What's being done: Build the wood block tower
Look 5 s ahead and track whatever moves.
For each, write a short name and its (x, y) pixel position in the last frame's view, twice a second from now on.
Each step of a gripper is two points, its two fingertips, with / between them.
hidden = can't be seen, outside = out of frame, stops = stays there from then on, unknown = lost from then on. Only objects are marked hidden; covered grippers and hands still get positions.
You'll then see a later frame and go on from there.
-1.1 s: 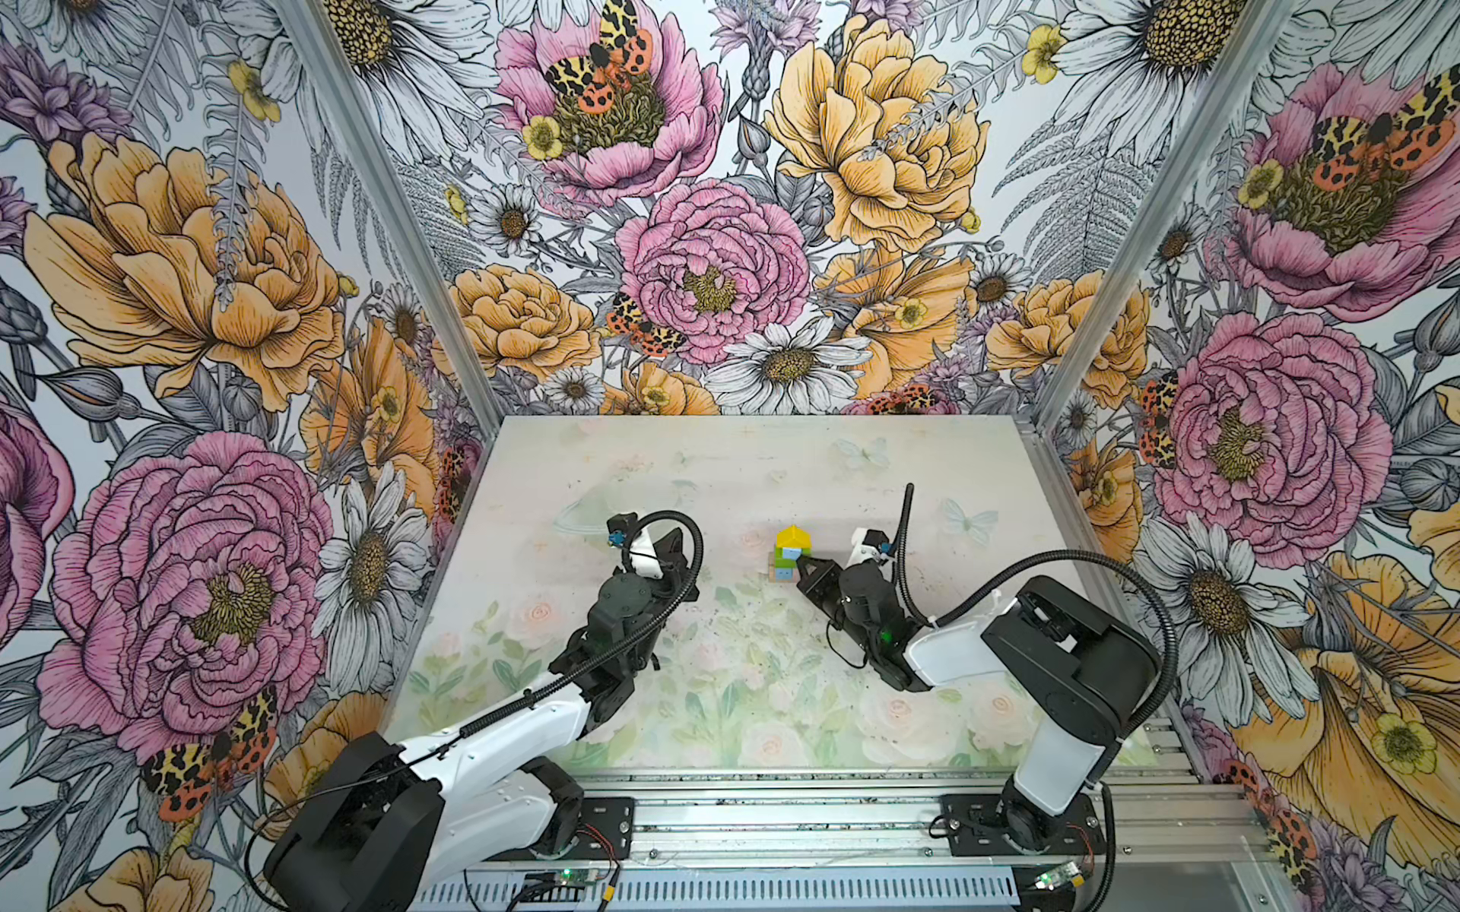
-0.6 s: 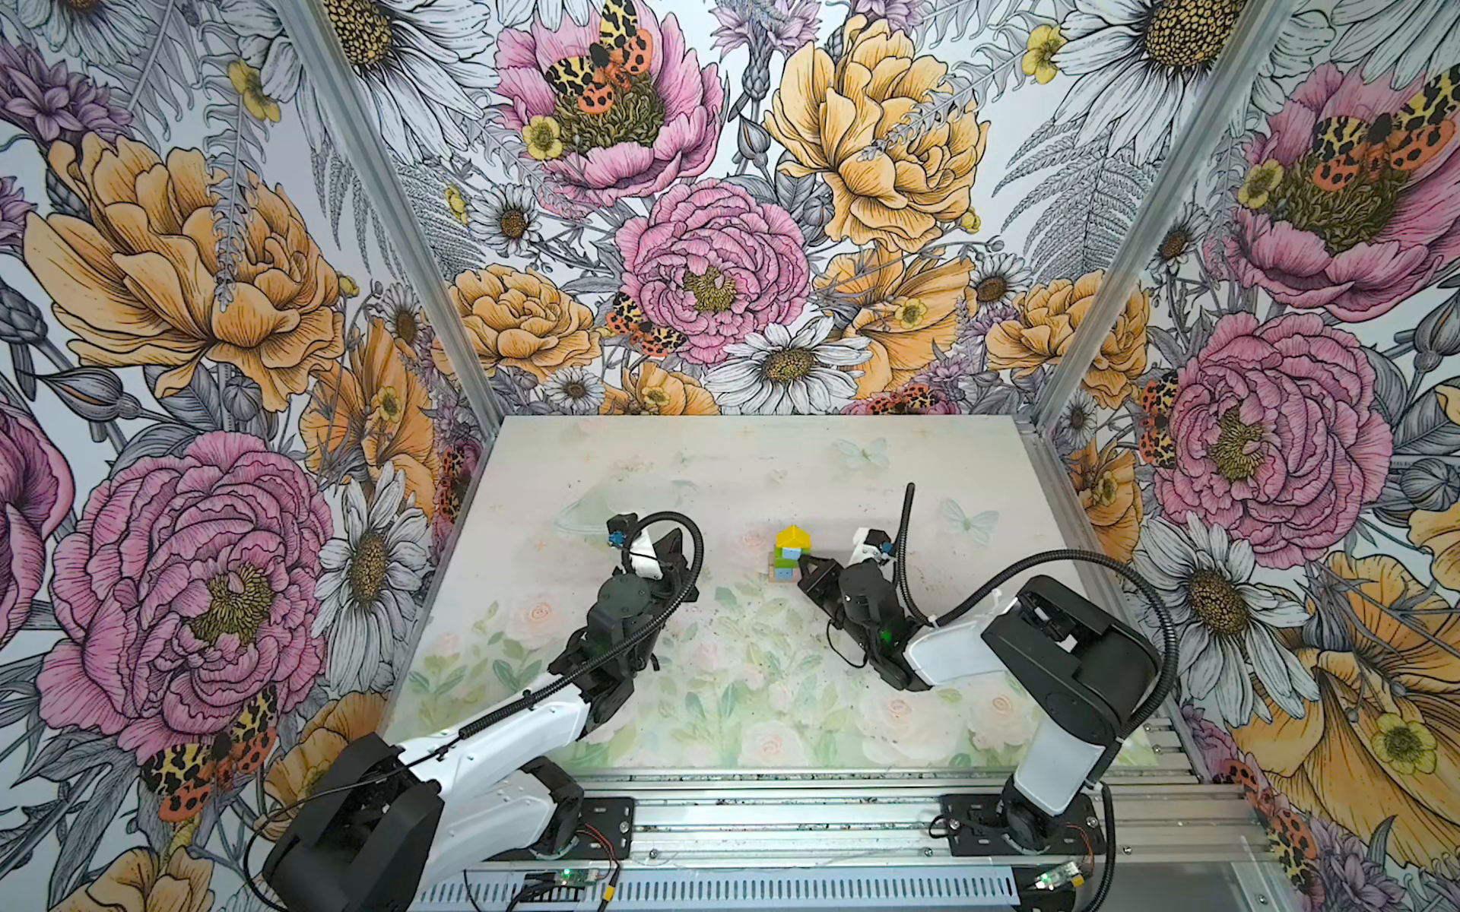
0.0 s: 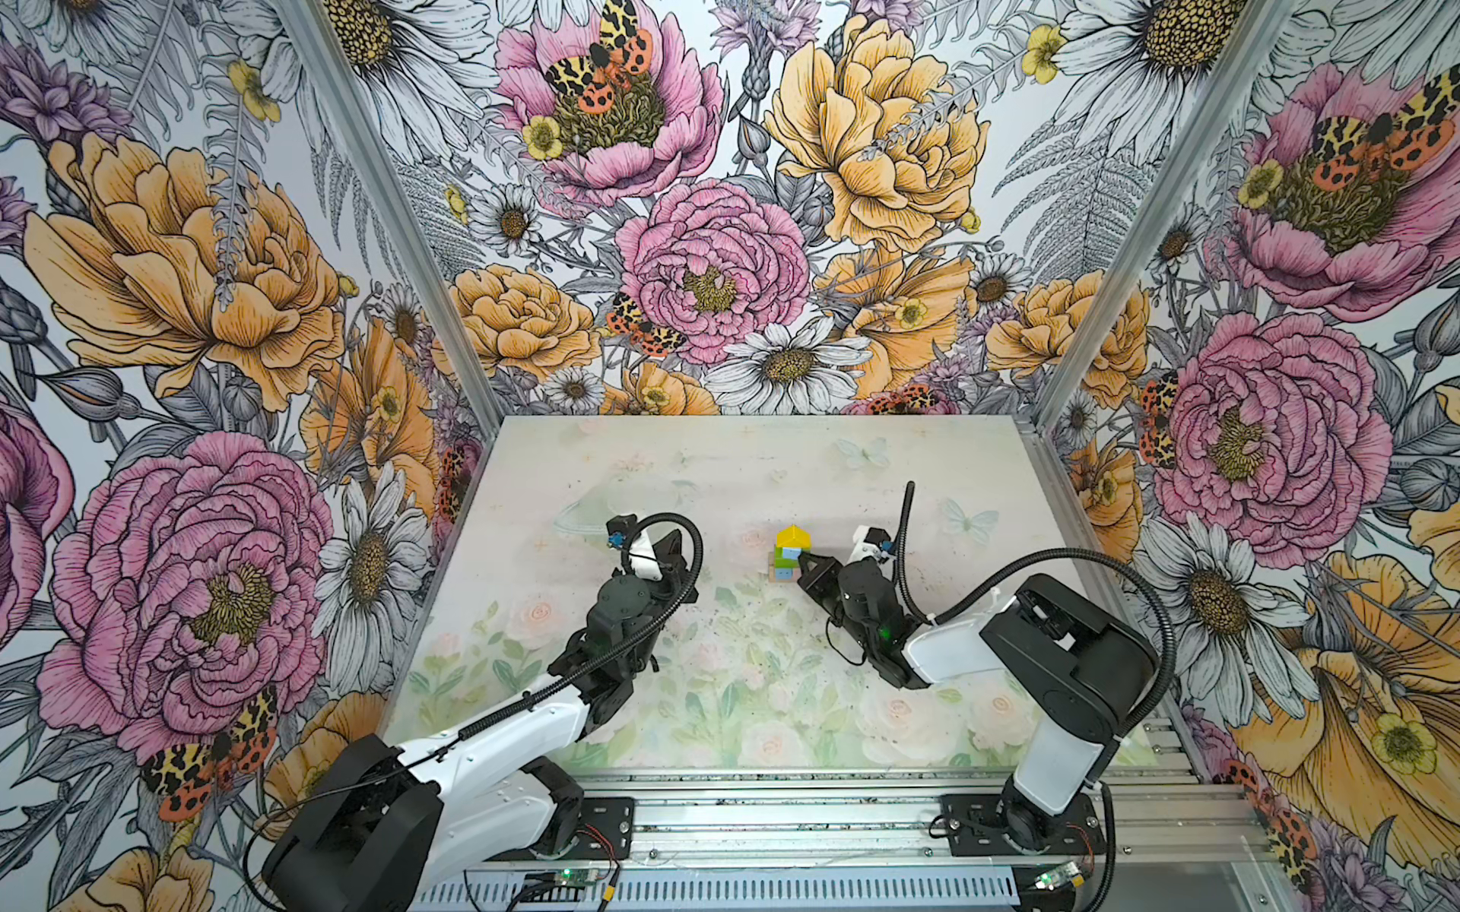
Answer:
left gripper: (634, 549)/(673, 554) (633, 549)/(672, 554) (632, 549)/(671, 554) (630, 549)/(669, 554) (627, 549)/(666, 554) (622, 550)/(661, 554) (599, 550)/(638, 555) (560, 538)/(603, 542) (543, 530)/(591, 534) (538, 535)/(593, 534) (542, 532)/(603, 524)
right gripper: (796, 563)/(801, 552) (796, 563)/(802, 551) (796, 563)/(803, 550) (798, 564)/(806, 549) (801, 565)/(809, 548) (812, 566)/(821, 546) (873, 567)/(883, 534) (944, 546)/(959, 508) (945, 538)/(973, 513) (946, 544)/(998, 534) (945, 535)/(1005, 534)

